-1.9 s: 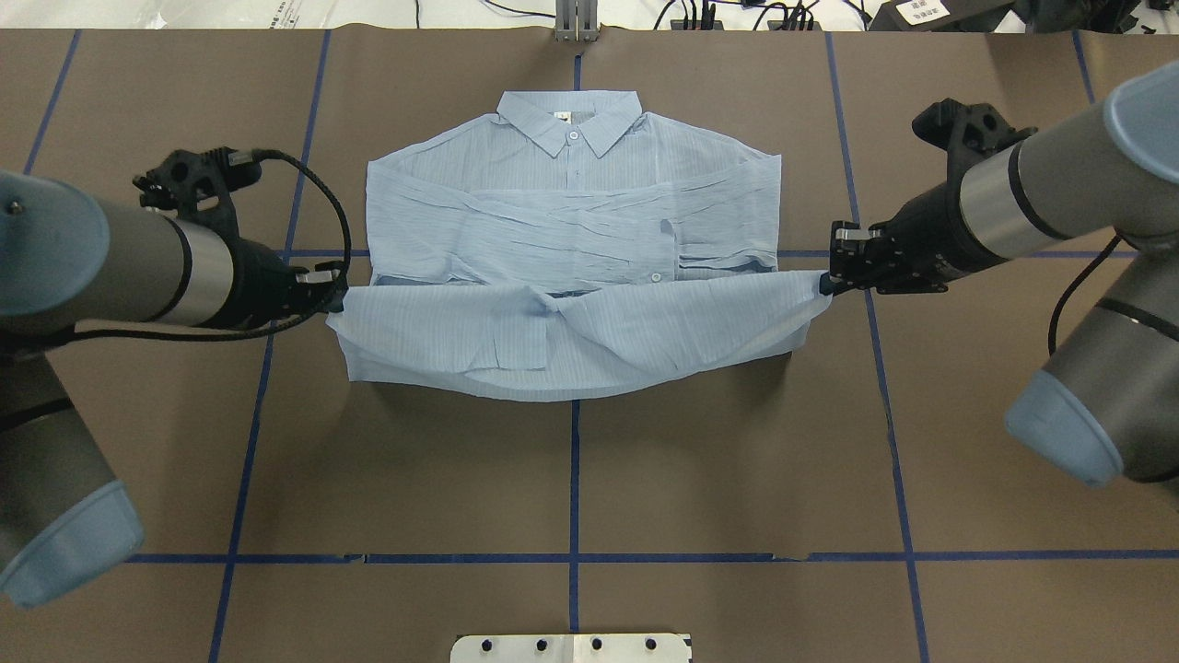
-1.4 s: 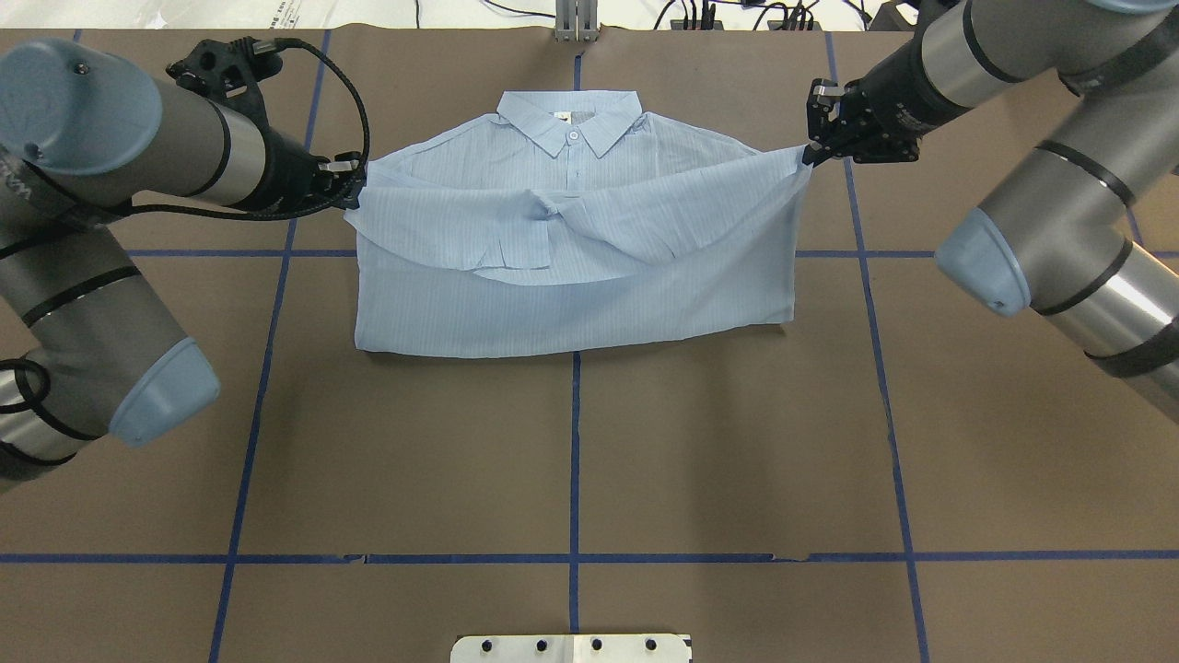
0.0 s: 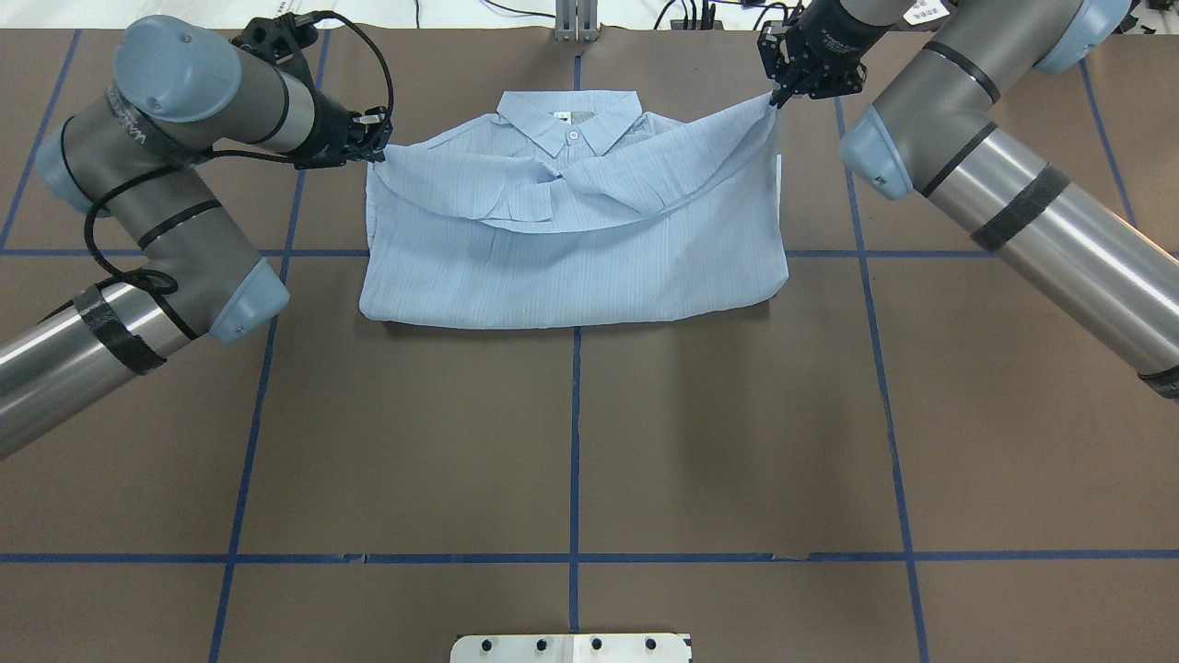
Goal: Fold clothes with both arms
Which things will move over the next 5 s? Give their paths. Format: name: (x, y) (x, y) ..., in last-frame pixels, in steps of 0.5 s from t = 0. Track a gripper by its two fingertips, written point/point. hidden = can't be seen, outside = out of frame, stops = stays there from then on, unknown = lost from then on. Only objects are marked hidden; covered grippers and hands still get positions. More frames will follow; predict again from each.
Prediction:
light blue button-up shirt: (575, 223) (574, 224) (573, 225) (573, 225) (573, 225) (573, 225) (573, 225) (573, 225) (574, 225) (615, 248) (707, 350)
robot's left gripper: (380, 155)/(380, 155) (360, 148)/(386, 138) (330, 131)/(390, 104) (331, 136)/(392, 102) (333, 136)/(395, 101) (333, 136)/(395, 100) (328, 140)/(390, 104) (327, 140)/(388, 105) (327, 140)/(386, 105) (317, 145)/(376, 110) (308, 152)/(366, 116)
robot's right gripper: (775, 102)/(775, 102) (765, 102)/(769, 104) (756, 110)/(806, 131) (751, 230)/(816, 248) (742, 282)/(804, 293) (751, 285)/(799, 293) (757, 282)/(795, 287) (761, 283)/(791, 287) (778, 270)/(778, 270) (846, 317)/(847, 317) (913, 495)/(914, 495)

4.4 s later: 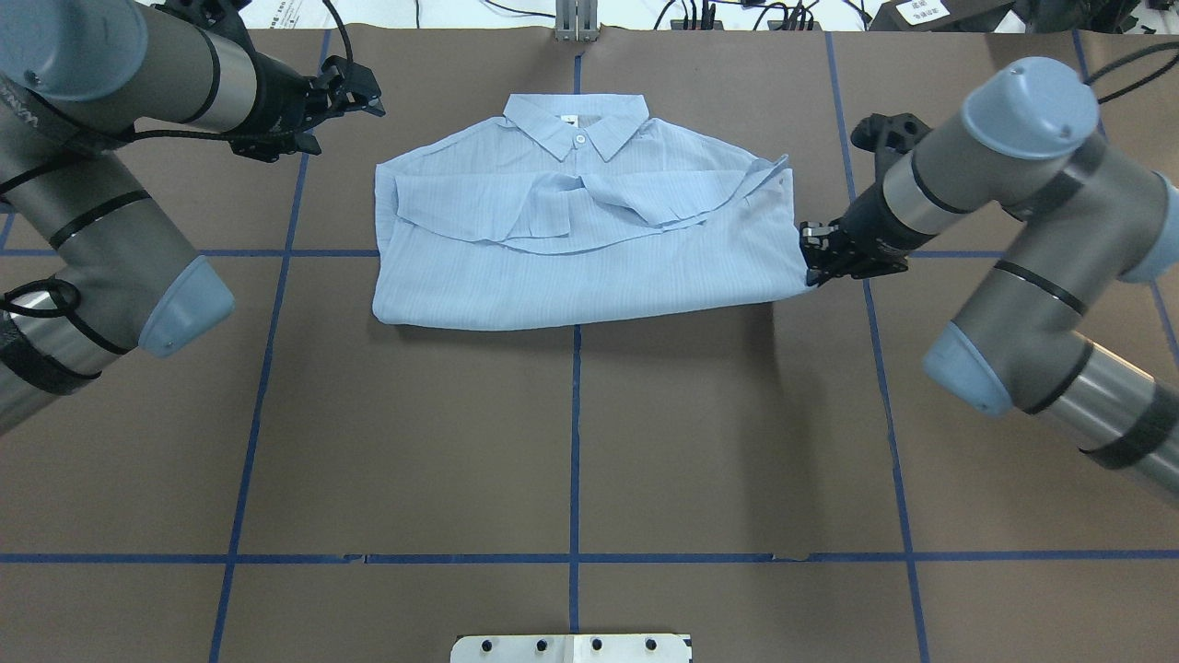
light blue button-up shirt: (584, 225) (689, 317) (752, 430) (758, 463) (760, 471) (760, 471) (761, 471) (761, 471) (761, 471) (761, 471) (704, 425)
robot's left gripper: (319, 144)/(378, 110) (309, 150)/(368, 115) (309, 152)/(367, 116) (334, 182)/(396, 147) (423, 298)/(485, 265) (493, 383)/(553, 355) (504, 391)/(554, 369) (505, 393)/(552, 373) (519, 391)/(546, 379) (535, 373)/(535, 373) (471, 248)/(471, 248)
robot's right gripper: (822, 290)/(822, 290) (897, 431)/(898, 431) outside outside (764, 517)/(838, 516) (764, 407)/(836, 415) (767, 394)/(839, 404) stops

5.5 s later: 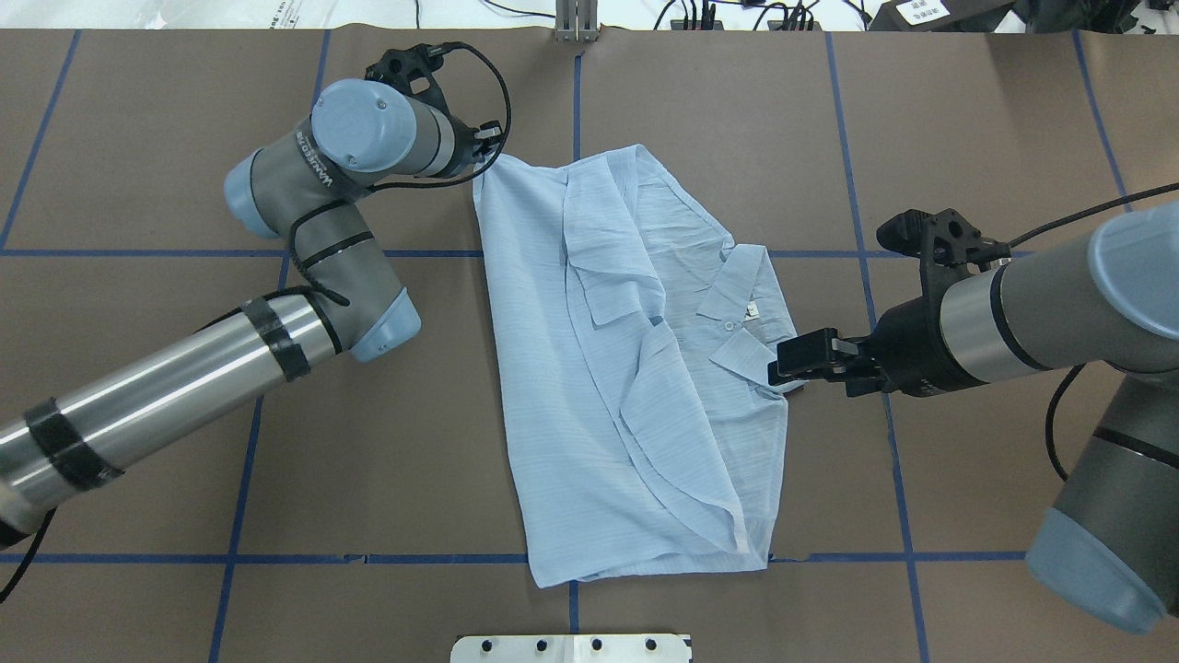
light blue button-up shirt: (630, 374) (617, 354) (604, 335) (595, 320) stops
robot's left gripper: (477, 157)/(477, 156) (464, 104)/(464, 104) (475, 94)/(476, 94) (480, 90)/(481, 90) (453, 88)/(500, 74) (402, 123)/(459, 107) (364, 146)/(422, 129) (362, 151)/(419, 134) (364, 153)/(421, 136) (367, 153)/(425, 136) (375, 155)/(431, 135)
robot's right gripper: (771, 375)/(842, 386) (758, 362)/(829, 372) (755, 363)/(827, 372) (753, 366)/(825, 375) (721, 364)/(793, 371) (649, 396)/(720, 389) (595, 442)/(664, 415) (594, 449)/(658, 415) (603, 468)/(664, 433) (612, 465)/(672, 430) (638, 443)/(697, 408)

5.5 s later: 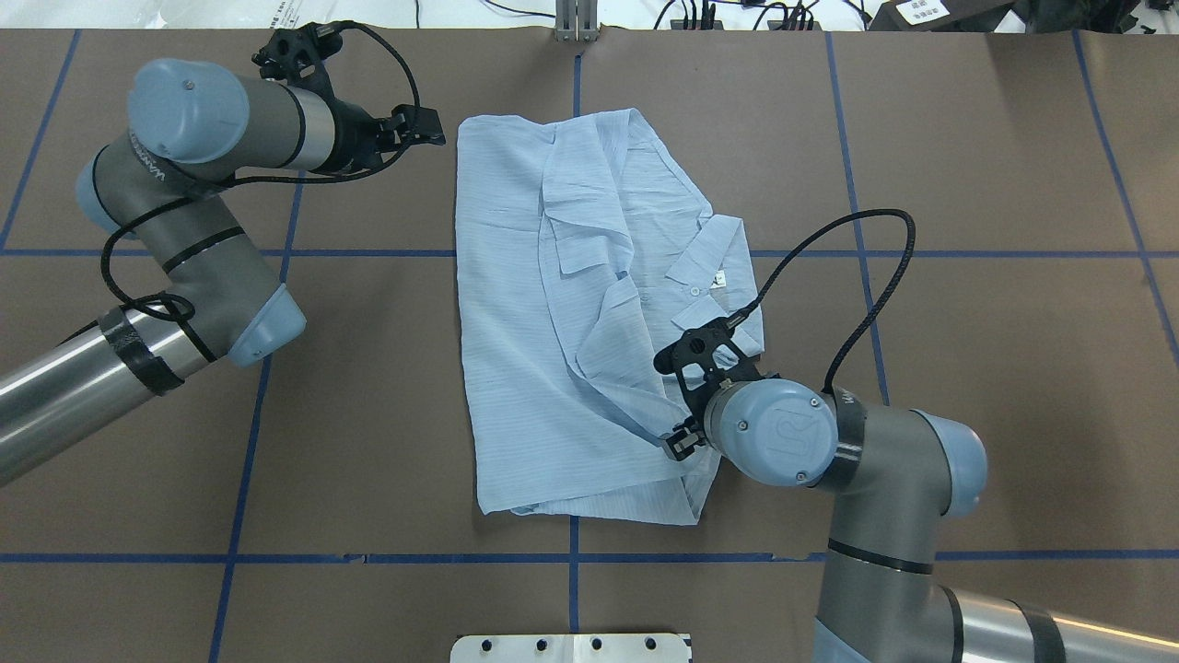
robot's right gripper: (682, 431)/(741, 395) (705, 432)/(765, 395) (692, 435)/(752, 399) (668, 446)/(728, 409) (637, 419)/(698, 384) (597, 393)/(652, 362) (597, 391)/(644, 366) (607, 393)/(630, 380) (605, 399)/(622, 390) (637, 384)/(638, 384) (692, 373)/(692, 373)

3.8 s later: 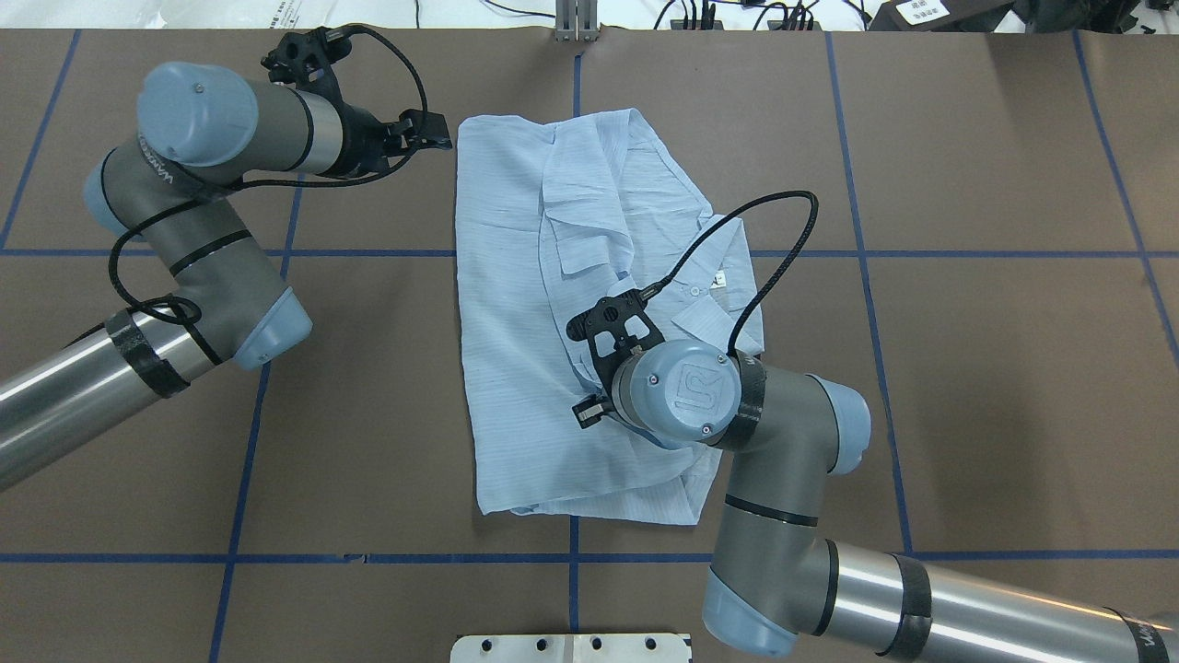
robot's right gripper: (606, 397)/(625, 387) (616, 390)/(616, 390) (678, 378)/(679, 378) (719, 353)/(719, 352) (728, 332)/(747, 325) (644, 284)/(708, 263) (567, 233)/(630, 214) (563, 239)/(600, 227) (572, 256)/(594, 248) (585, 247)/(585, 247) (641, 205)/(641, 205)

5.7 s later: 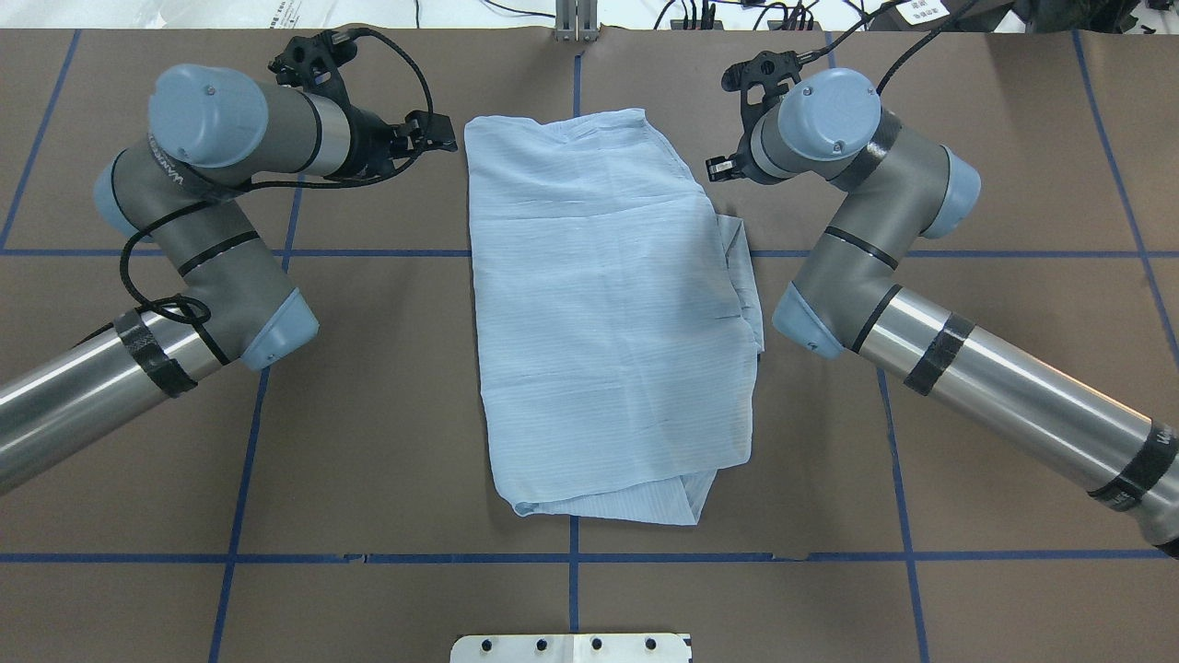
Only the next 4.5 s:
robot's left gripper: (396, 167)/(452, 144) (400, 167)/(456, 145) (420, 245)/(479, 215) (474, 399)/(529, 366) (485, 475)/(535, 444) (495, 516)/(541, 489) (514, 506)/(529, 497) (492, 494)/(533, 469) (484, 508)/(542, 473) (502, 500)/(533, 481)
robot's right gripper: (735, 172)/(745, 170) (692, 173)/(747, 159) (665, 197)/(727, 189) (675, 260)/(744, 258) (683, 296)/(756, 299) (685, 299)/(758, 304) (685, 300)/(758, 306) (686, 301)/(758, 308) (685, 309)/(757, 315) (685, 311)/(757, 317)

